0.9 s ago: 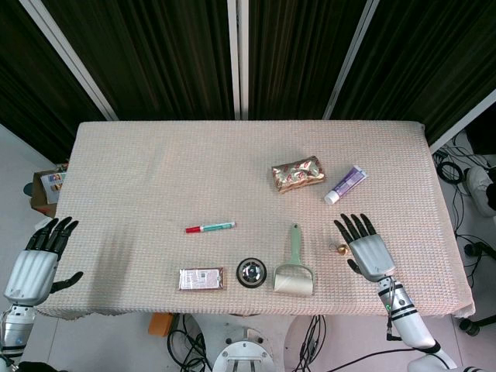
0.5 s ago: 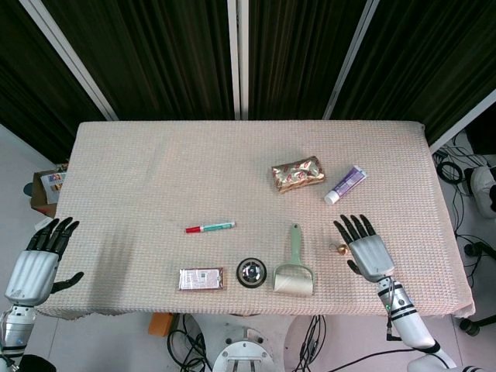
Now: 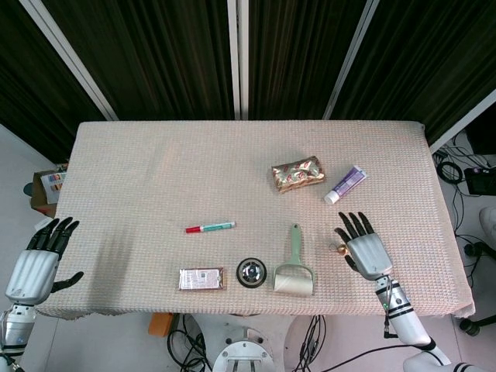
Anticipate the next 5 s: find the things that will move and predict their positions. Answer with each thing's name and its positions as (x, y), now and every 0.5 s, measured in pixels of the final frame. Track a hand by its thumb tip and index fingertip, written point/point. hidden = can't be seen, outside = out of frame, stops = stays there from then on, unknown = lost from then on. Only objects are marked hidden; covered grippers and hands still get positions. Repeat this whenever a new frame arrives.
small gold bell with ring: (342, 250) (342, 250) (342, 250) (342, 250) (342, 250) (342, 248) (347, 236) (351, 234) (359, 235) (355, 242) (357, 244)
right robot hand: (346, 257)/(336, 230) (344, 254)/(340, 239) (346, 253)/(343, 239) (346, 251)/(343, 240) (346, 250)/(343, 240) (346, 249)/(343, 239) (350, 238)/(347, 228) (354, 235)/(352, 225) (361, 237)/(358, 226) (359, 243)/(357, 232) (361, 246)/(359, 235)

